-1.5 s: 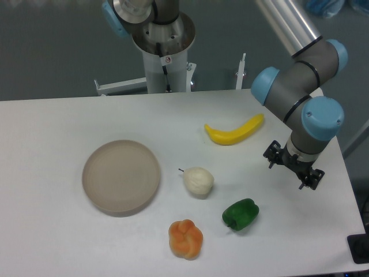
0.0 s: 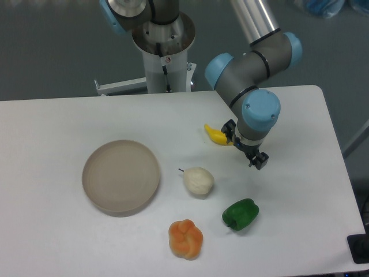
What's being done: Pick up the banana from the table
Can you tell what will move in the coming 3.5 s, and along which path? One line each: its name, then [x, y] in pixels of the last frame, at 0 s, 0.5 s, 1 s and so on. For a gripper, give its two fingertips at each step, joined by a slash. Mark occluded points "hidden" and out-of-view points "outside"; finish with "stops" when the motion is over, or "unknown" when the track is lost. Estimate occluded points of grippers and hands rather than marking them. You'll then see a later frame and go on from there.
yellow banana: [235, 132] [235, 132] [235, 132] [234, 133] [248, 137] [268, 145] [279, 150] [280, 150]
gripper: [250, 162]/[230, 141] [240, 147]/[224, 124] [237, 147]/[221, 125] [235, 142]/[229, 134] [252, 142]/[246, 134] [274, 147]/[268, 141] [285, 154]/[280, 150] [284, 154]/[280, 150]

